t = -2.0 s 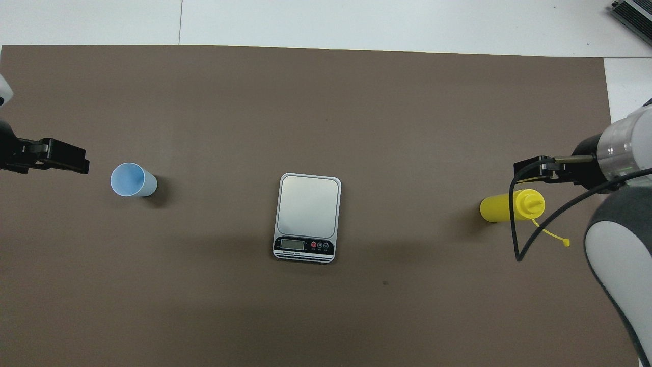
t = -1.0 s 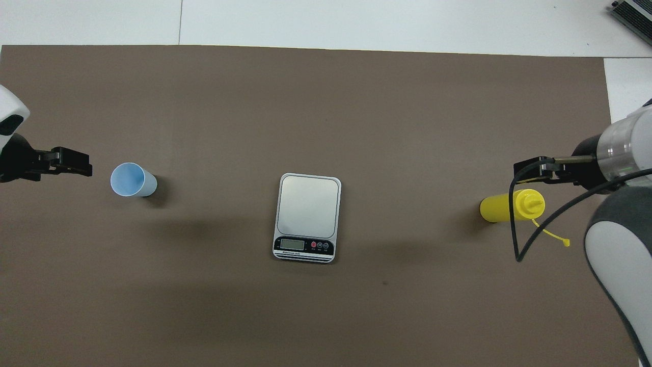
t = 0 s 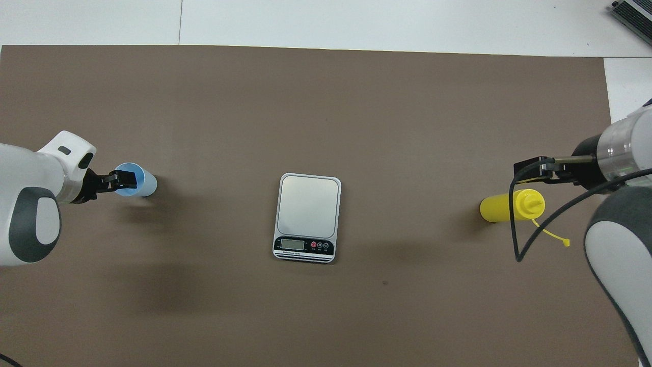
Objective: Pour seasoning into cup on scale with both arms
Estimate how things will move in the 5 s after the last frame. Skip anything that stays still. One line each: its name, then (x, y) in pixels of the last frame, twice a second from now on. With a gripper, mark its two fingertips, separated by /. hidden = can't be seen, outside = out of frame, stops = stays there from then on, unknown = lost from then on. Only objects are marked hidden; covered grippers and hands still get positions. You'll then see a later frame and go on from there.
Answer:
light blue cup: (133, 180) (135, 182) (133, 178) (156, 169) (245, 183) (303, 199) (310, 201) stops
robot's left gripper: (130, 182)/(93, 192) (129, 186)/(113, 190) (116, 178)/(114, 178) (150, 167)/(149, 168) (244, 188)/(242, 188) (292, 201)/(291, 202) (297, 203)/(295, 203) (309, 194)/(277, 199) (245, 168)/(201, 172) (173, 159)/(125, 156) (106, 164)/(54, 160)
robot's right gripper: (573, 178)/(519, 177) (573, 178)/(519, 177) (573, 178)/(519, 177) (573, 178)/(519, 177) (573, 178)/(519, 177) (573, 178)/(519, 177) (573, 178)/(519, 177) (573, 178)/(519, 177) (573, 178)/(519, 177) (587, 183)/(533, 180) (615, 192)/(561, 185)

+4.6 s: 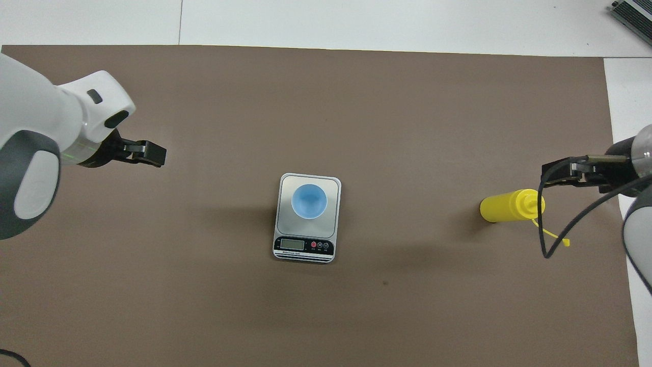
yellow squeeze bottle: (512, 206) (512, 206) (512, 206) (512, 206) (512, 206) (512, 206) (512, 206) (511, 203) (507, 197) (473, 174) (423, 160)
robot's left gripper: (150, 159)/(101, 155) (95, 165)/(43, 160) (72, 161)/(14, 156) (76, 163)/(20, 159) (80, 166)/(24, 161) (79, 166)/(24, 161) (79, 170)/(24, 165) stops
robot's right gripper: (603, 187)/(549, 181) (620, 193)/(566, 183) (644, 204)/(605, 169) (630, 223)/(607, 182) (586, 235)/(569, 197) (554, 236)/(541, 199) (533, 231)/(522, 194) (514, 227)/(505, 190) (501, 210)/(497, 186) (473, 188)/(470, 166) (424, 173)/(422, 150)

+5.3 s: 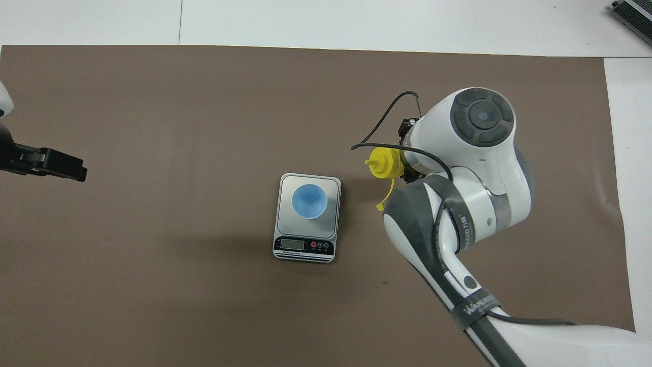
yellow squeeze bottle: (392, 161) (391, 160) (387, 156) (369, 149) (366, 147) (365, 149) (388, 151) (408, 157) (405, 164) (424, 161) (461, 165)
robot's right gripper: (405, 174)/(402, 151) (387, 171)/(380, 147) (372, 162)/(361, 141) (371, 156)/(356, 137) (372, 151)/(355, 133) (369, 155)/(353, 137) (385, 155)/(372, 133) (410, 170)/(405, 146) (418, 179)/(416, 155) (453, 176)/(452, 153) (470, 190)/(468, 168)

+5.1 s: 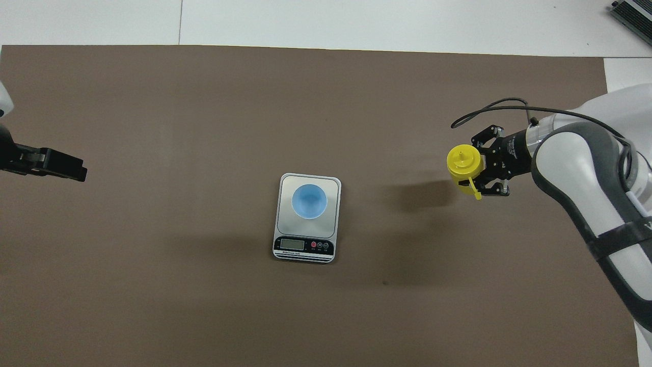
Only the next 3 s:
yellow squeeze bottle: (465, 165) (485, 185) stops
robot's right gripper: (472, 191)/(470, 169) (477, 200)/(473, 173) (500, 203)/(493, 164) (528, 197)/(510, 157) (518, 188)/(479, 166) (550, 171)/(499, 159) (570, 184)/(515, 175)

